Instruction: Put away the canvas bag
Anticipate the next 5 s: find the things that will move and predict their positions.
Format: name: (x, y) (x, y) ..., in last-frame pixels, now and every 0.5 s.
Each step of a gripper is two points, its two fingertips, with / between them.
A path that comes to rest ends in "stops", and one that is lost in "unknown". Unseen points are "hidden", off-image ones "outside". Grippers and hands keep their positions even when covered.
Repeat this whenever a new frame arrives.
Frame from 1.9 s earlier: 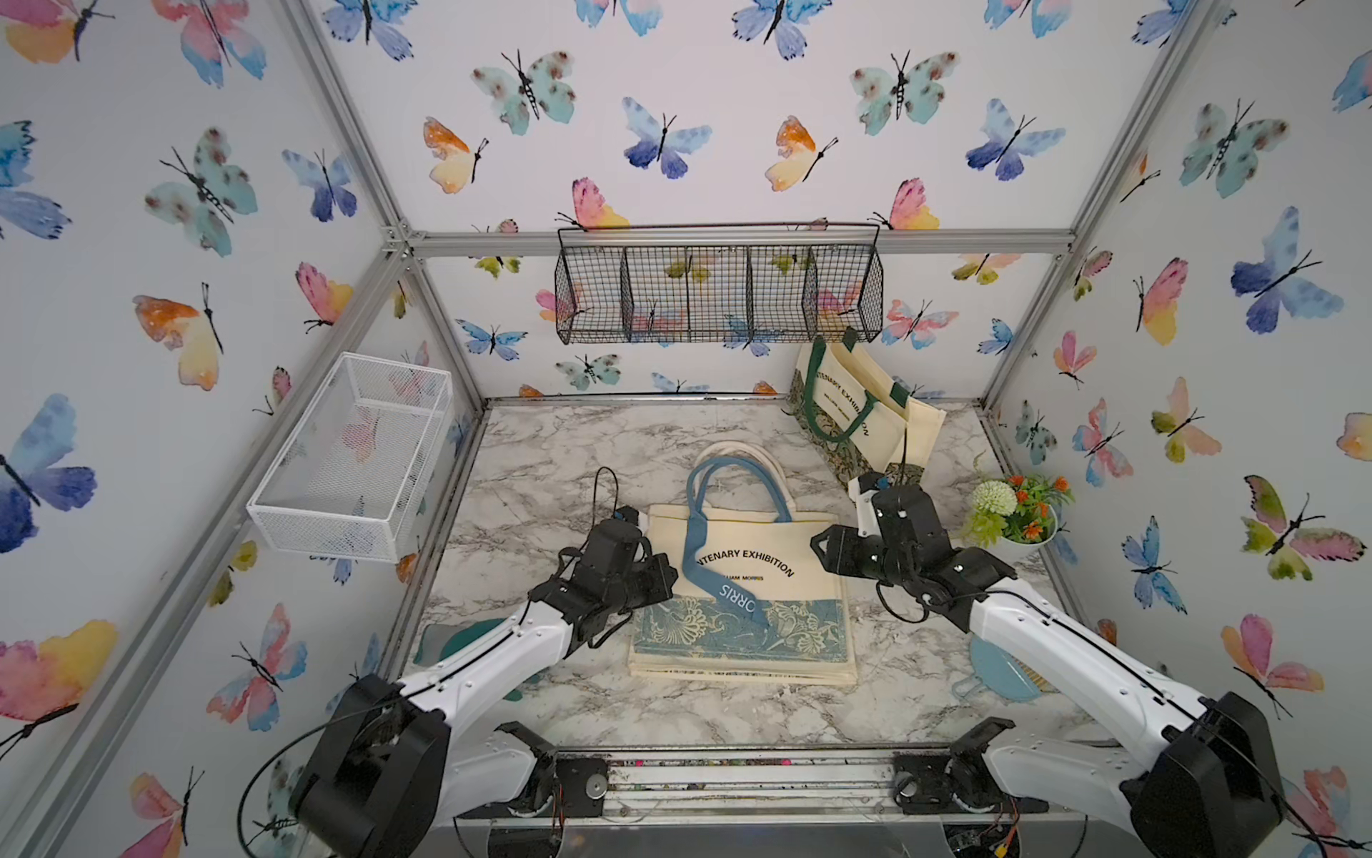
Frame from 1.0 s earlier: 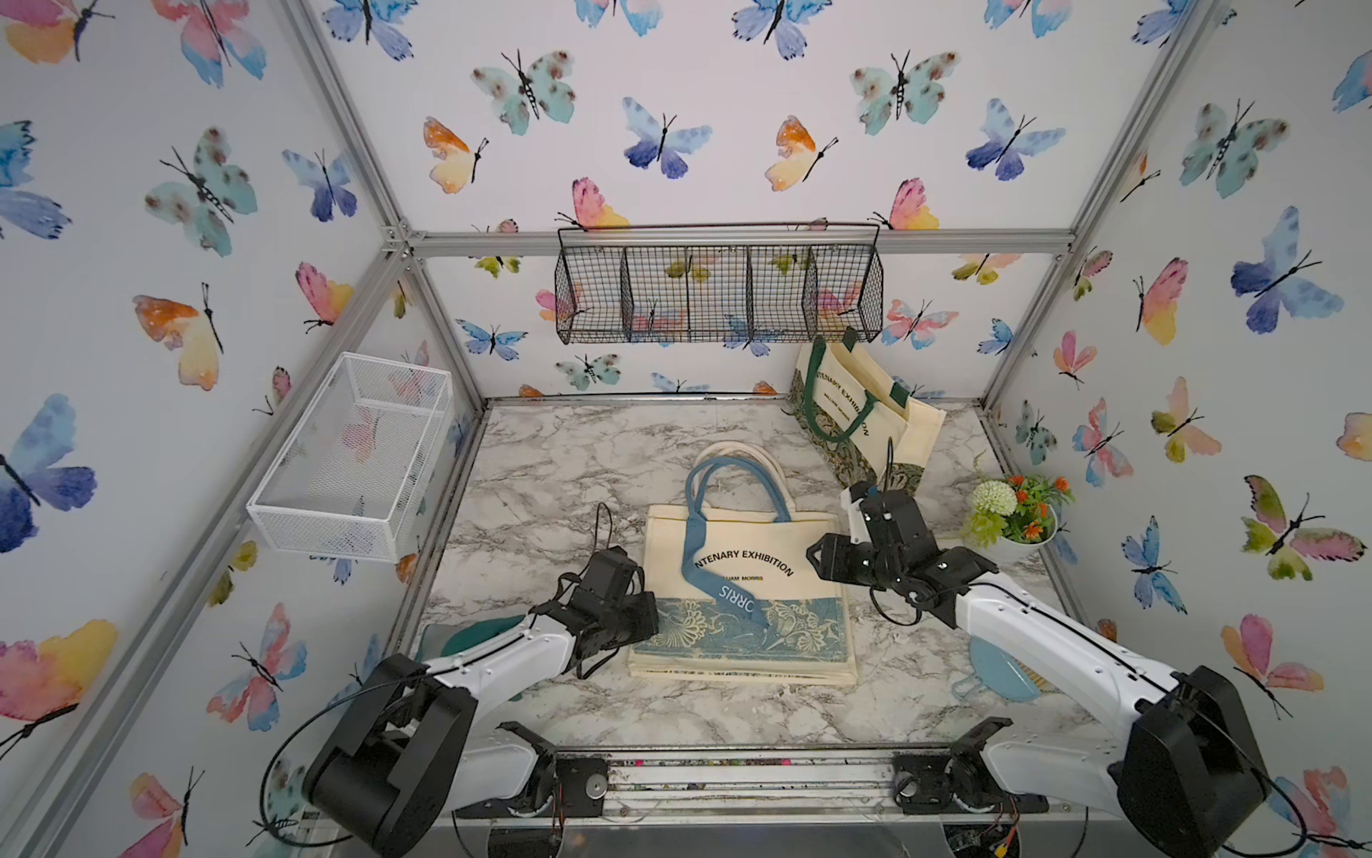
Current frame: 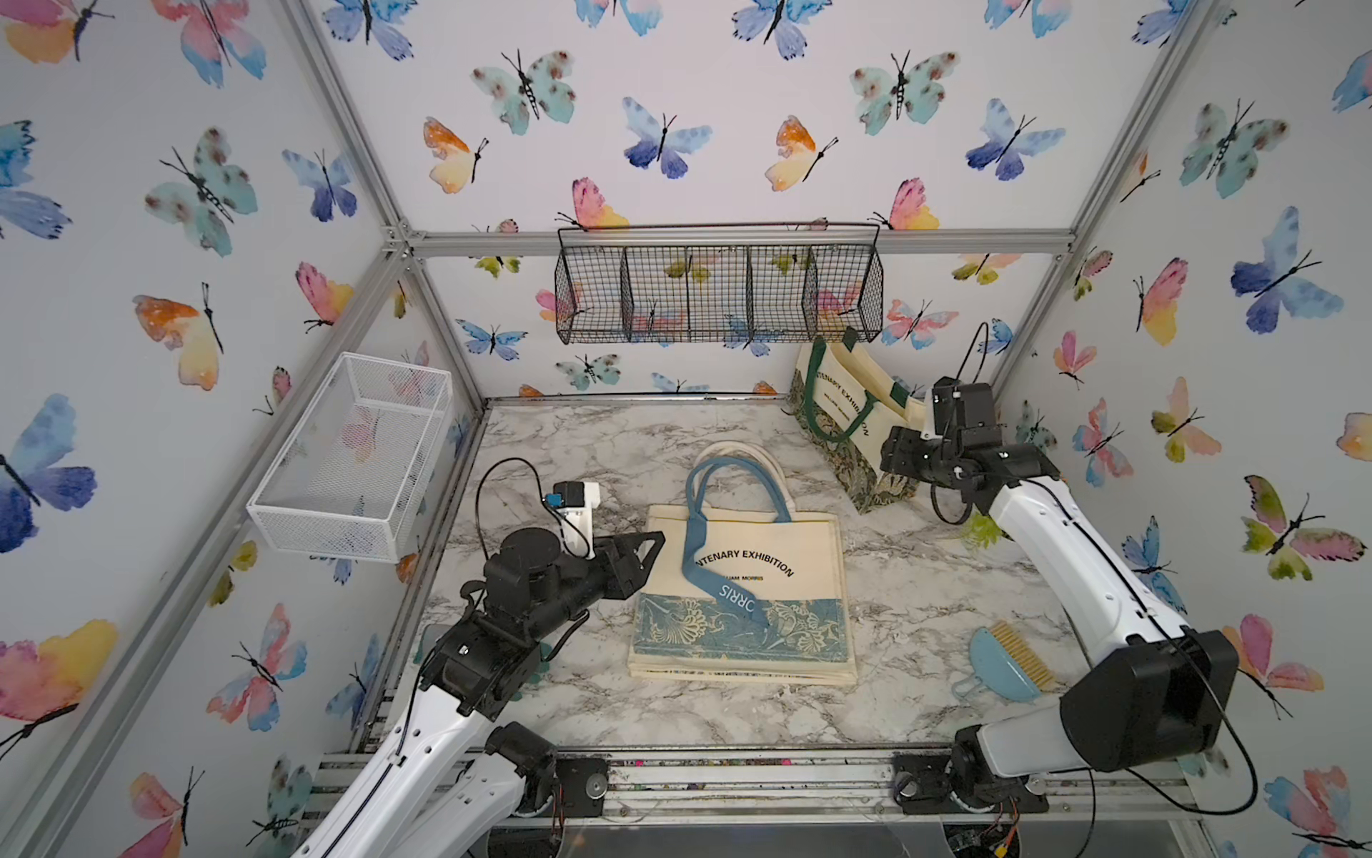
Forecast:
canvas tote with green handles: (866, 423) (866, 423) (872, 428) (864, 436) (841, 460) (804, 493) (787, 531) (785, 566) (788, 577) stops
robot's left gripper: (642, 538)/(663, 537) (663, 541)/(684, 540) (652, 533)/(673, 533) (653, 528)/(672, 528) (654, 514)/(675, 513) (634, 496)/(656, 494) (632, 504)/(654, 502) (635, 507)/(656, 505) (648, 519)/(668, 516) (650, 528)/(669, 526) (645, 569)/(653, 570)
robot's right gripper: (885, 443)/(923, 454) (882, 421)/(920, 430) (893, 439)/(895, 439) (908, 435)/(910, 435) (925, 434)/(926, 435) (891, 468)/(892, 468) (866, 504)/(867, 504) (867, 547)/(872, 548) (906, 520)/(929, 520) (863, 510)/(881, 502) (762, 496)/(769, 484)

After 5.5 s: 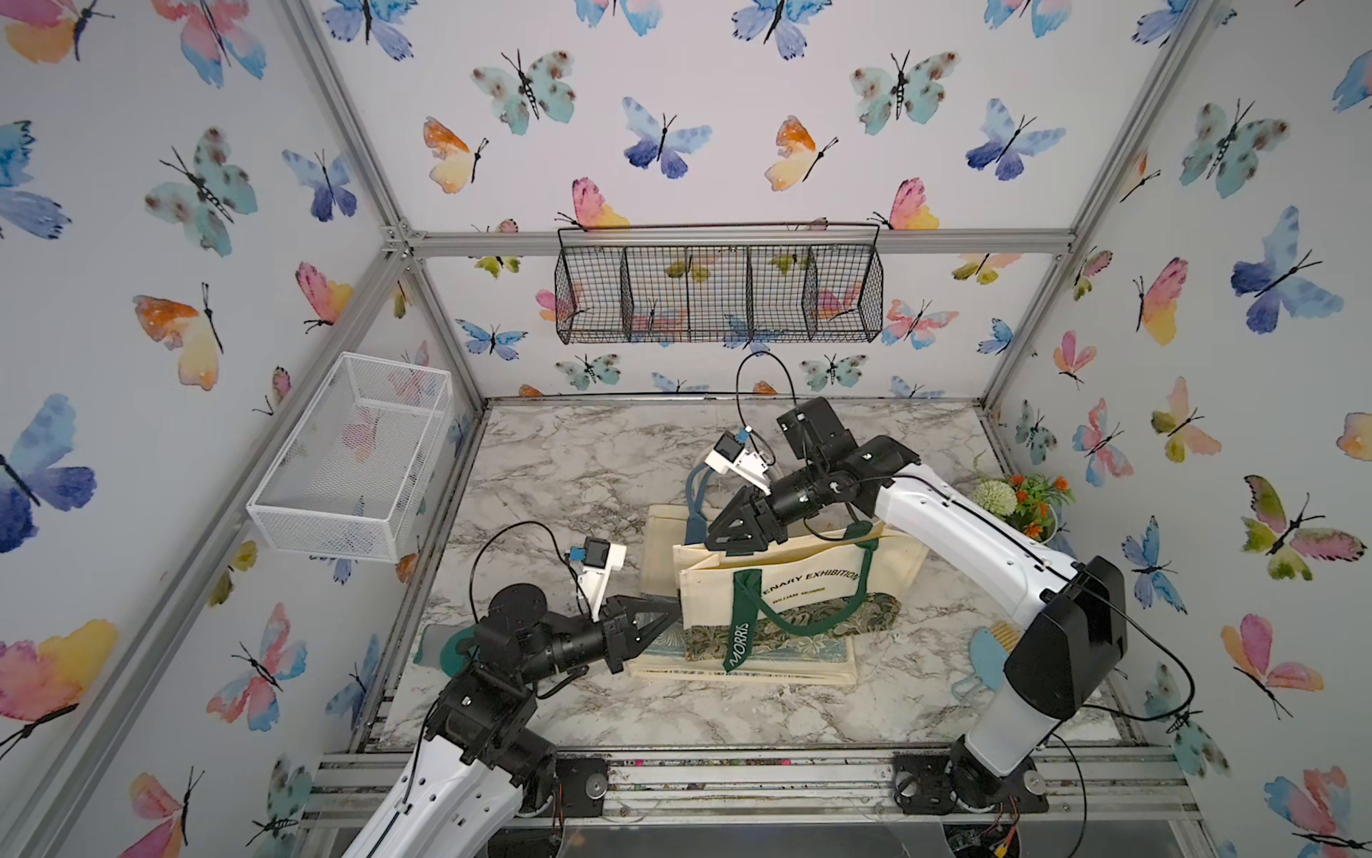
canvas tote with green handles: (793, 583) (795, 583) (794, 583) (794, 584) (795, 586) (795, 586) (796, 586) (798, 588) (800, 606) (800, 630) (794, 622)
robot's left gripper: (679, 609)/(680, 610) (698, 608)/(699, 609) (704, 606)/(705, 607) (704, 605)/(705, 605) (704, 607)/(705, 608) (703, 608)/(703, 608) (702, 607)/(703, 607) (692, 569)/(708, 586) (690, 555)/(709, 587) (684, 546)/(706, 577) (712, 580)/(716, 591)
robot's right gripper: (705, 546)/(709, 532) (693, 553)/(697, 536) (688, 576)/(694, 554) (694, 581)/(700, 557) (698, 585)/(703, 562) (695, 603)/(699, 578) (703, 588)/(707, 573) (706, 577)/(707, 575) (710, 575)/(710, 572) (710, 590)/(711, 587) (716, 567)/(717, 564)

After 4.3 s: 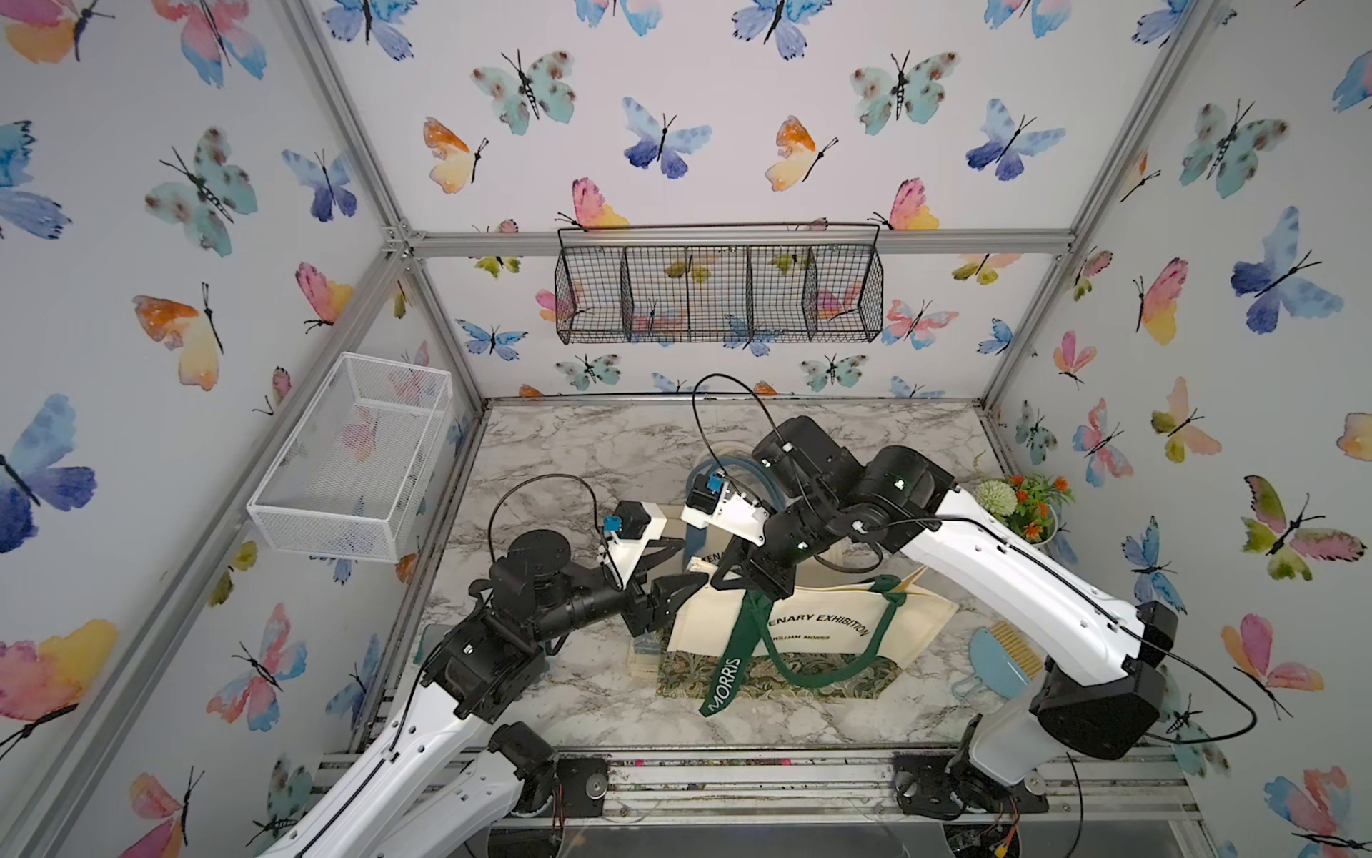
canvas tote with green handles: (802, 633) (796, 625) (794, 619) (797, 616) (795, 619) (791, 628) (793, 628) (815, 620) (817, 605) (818, 582) (820, 561)
robot's left gripper: (683, 543)/(705, 574) (707, 567)/(720, 599) (714, 585)/(717, 593) (716, 587)/(722, 606) (715, 593)/(716, 596) (718, 605)/(719, 608) (719, 604)/(720, 607) (721, 576)/(728, 605) (723, 571)/(729, 596) (724, 576)/(727, 589) (723, 581)/(728, 602)
robot's right gripper: (710, 586)/(711, 583) (711, 571)/(712, 569) (718, 571)/(719, 568) (718, 563)/(719, 561) (712, 562)/(719, 552) (699, 584)/(703, 572) (710, 596)/(711, 595) (718, 555)/(720, 552) (721, 540)/(723, 536) (729, 521)/(731, 517) (740, 499)/(743, 496)

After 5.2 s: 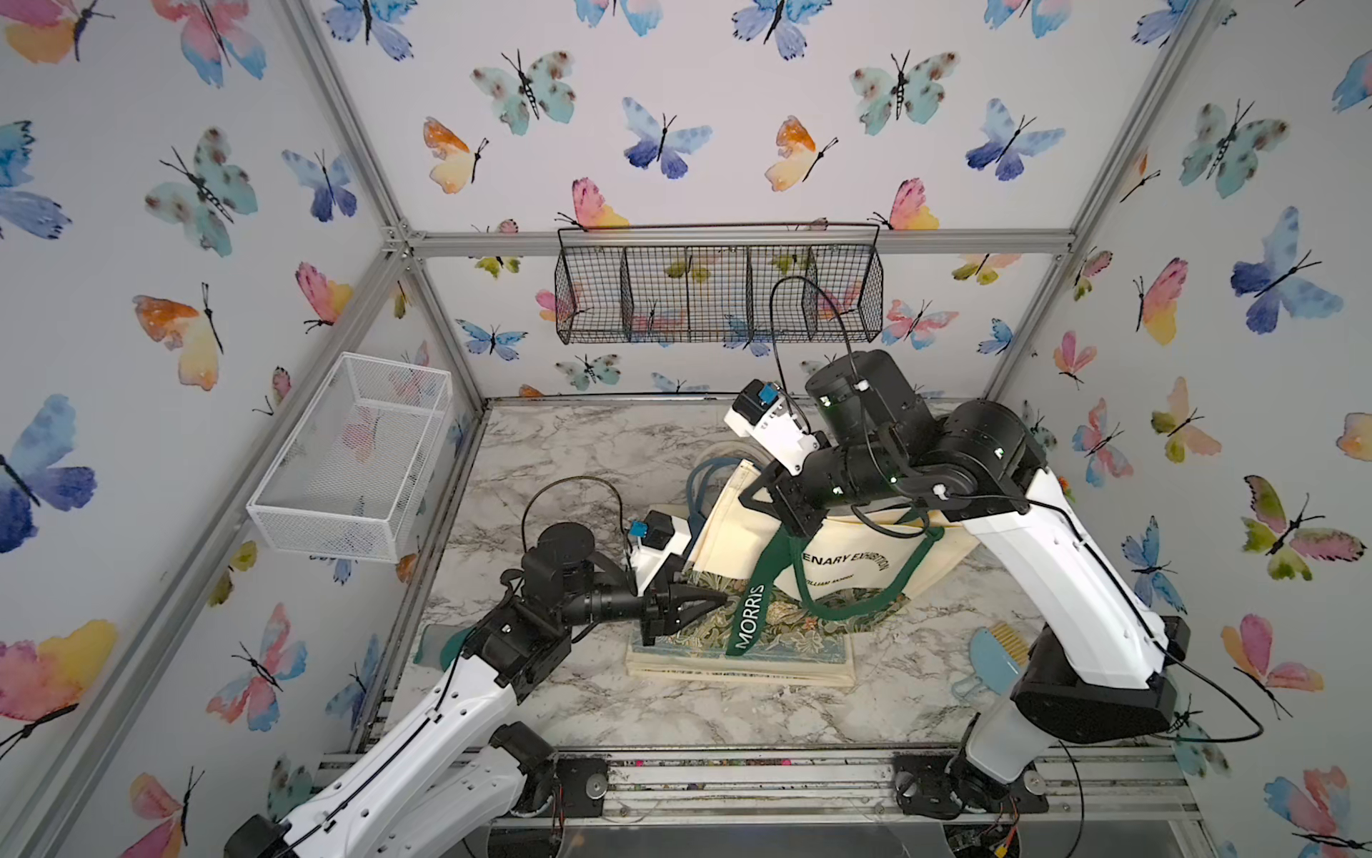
canvas tote with green handles: (821, 553) (827, 538) (830, 538) (834, 536) (839, 530) (845, 523) (851, 519) (860, 511) (849, 478) (838, 537) (803, 636)
robot's left gripper: (722, 582)/(727, 599) (722, 581)/(727, 592) (723, 580)/(727, 589) (726, 576)/(733, 594) (730, 566)/(741, 592) (730, 563)/(742, 589) (734, 559)/(746, 588) (730, 548)/(747, 572) (716, 589)/(732, 602) (698, 530)/(719, 560) (683, 500)/(696, 533)
robot's right gripper: (744, 492)/(747, 489) (757, 474)/(760, 471) (761, 469)/(765, 466) (766, 466)/(769, 463) (773, 459)/(776, 455) (780, 454)/(783, 451) (792, 448)/(795, 445) (802, 437)/(806, 434) (872, 343)/(877, 341) (794, 428)/(798, 424) (741, 590)/(741, 586)

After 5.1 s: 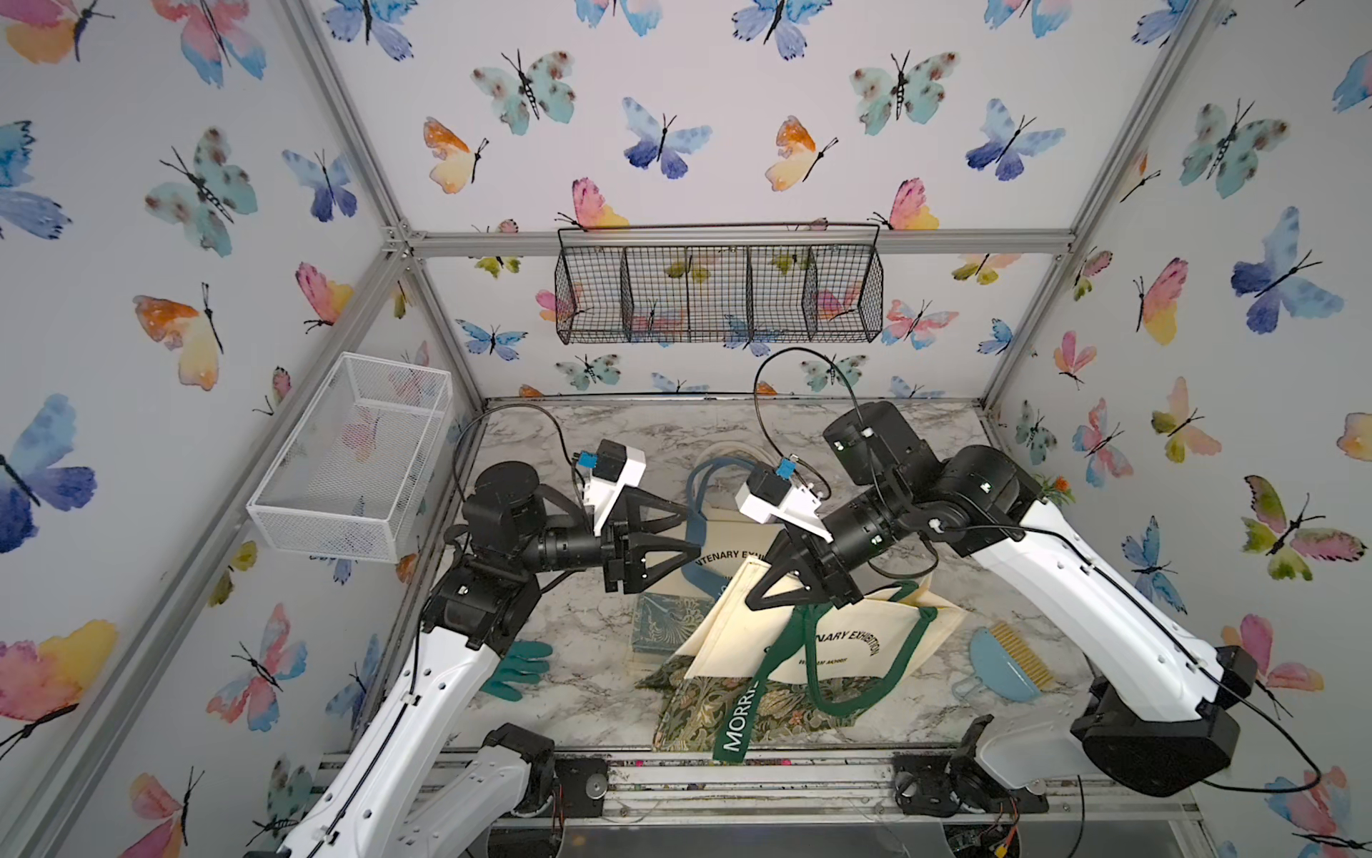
canvas tote with green handles: (795, 656) (772, 656) (764, 655) (769, 643) (779, 606) (800, 565) (818, 542) (811, 549) (798, 552) (789, 561) (785, 594)
robot's left gripper: (690, 512)/(698, 546) (708, 561)/(698, 603) (711, 593)/(691, 637) (710, 597)/(692, 638) (709, 579)/(714, 602) (715, 572)/(717, 579) (719, 567)/(721, 576) (721, 579)/(724, 586) (722, 575)/(730, 589) (735, 565)/(743, 581) (743, 556)/(748, 573)
robot's right gripper: (747, 609)/(746, 605) (743, 610)/(741, 606) (726, 587)/(725, 582) (715, 571)/(715, 568) (706, 538)/(707, 535) (742, 483)/(744, 481) (767, 457)/(769, 456) (765, 467)/(767, 465) (745, 496)/(747, 494) (730, 512)/(732, 511) (708, 546)/(710, 544)

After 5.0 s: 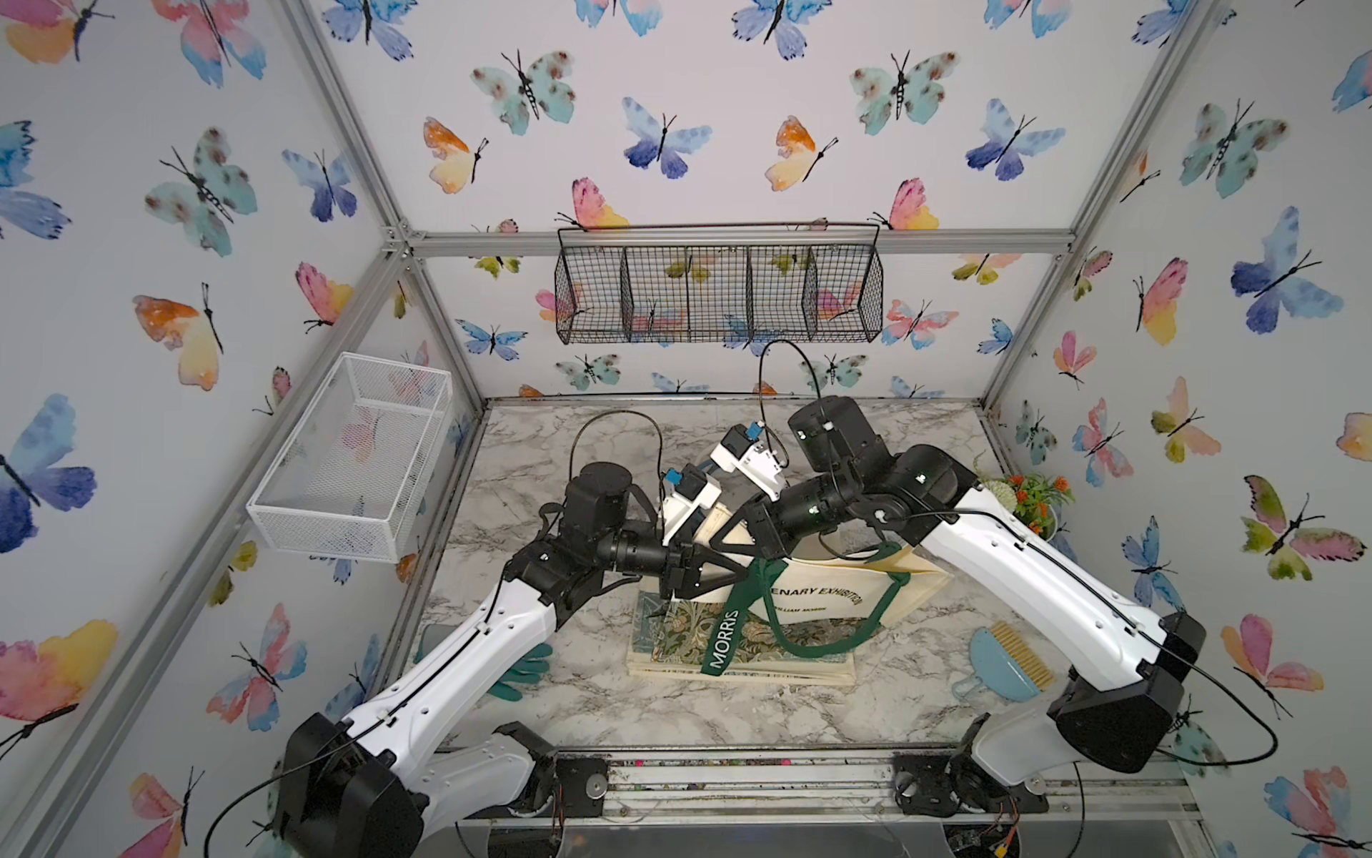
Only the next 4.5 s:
canvas tote with green handles: (785, 594) (791, 613) (757, 590) (761, 599) (748, 598) (737, 587) (732, 582) (736, 581) (756, 533) (747, 468)
robot's left gripper: (743, 556)/(748, 573) (744, 573)/(744, 576) (704, 547)/(704, 551) (690, 542)/(689, 547) (684, 522)/(684, 527) (683, 491)/(683, 494) (684, 489)/(684, 493) (690, 472)/(689, 490) (594, 404)/(631, 418) (731, 491)/(752, 521)
robot's right gripper: (708, 546)/(710, 544) (714, 562)/(719, 554) (780, 549)/(810, 497) (815, 554)/(859, 506) (826, 589)/(859, 545) (820, 641)/(837, 598) (821, 626)/(833, 607) (830, 620)/(832, 617) (835, 572)/(838, 570) (782, 509)/(785, 510)

